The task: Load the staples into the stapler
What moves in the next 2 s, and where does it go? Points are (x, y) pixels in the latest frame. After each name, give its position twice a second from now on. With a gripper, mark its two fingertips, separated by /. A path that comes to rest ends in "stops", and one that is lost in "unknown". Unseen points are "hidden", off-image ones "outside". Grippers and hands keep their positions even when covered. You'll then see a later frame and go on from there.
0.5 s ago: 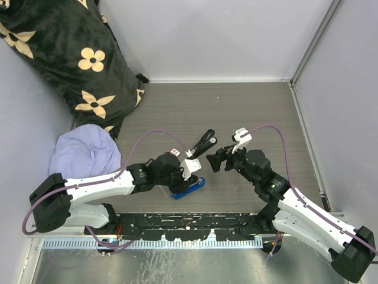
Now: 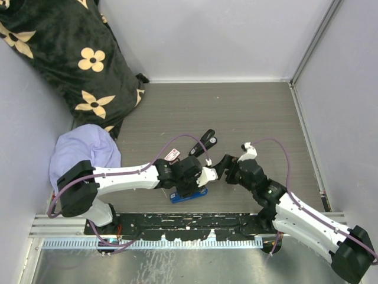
robot's left gripper: (189, 189)/(191, 194) (189, 187)/(192, 197) (186, 170)/(196, 187) (151, 137)/(168, 139) (94, 149)/(110, 138)
robot's right gripper: (210, 168)/(225, 171) (209, 177)/(221, 182) (210, 171)/(225, 173) (213, 139)/(232, 141) (255, 128)/(275, 134)

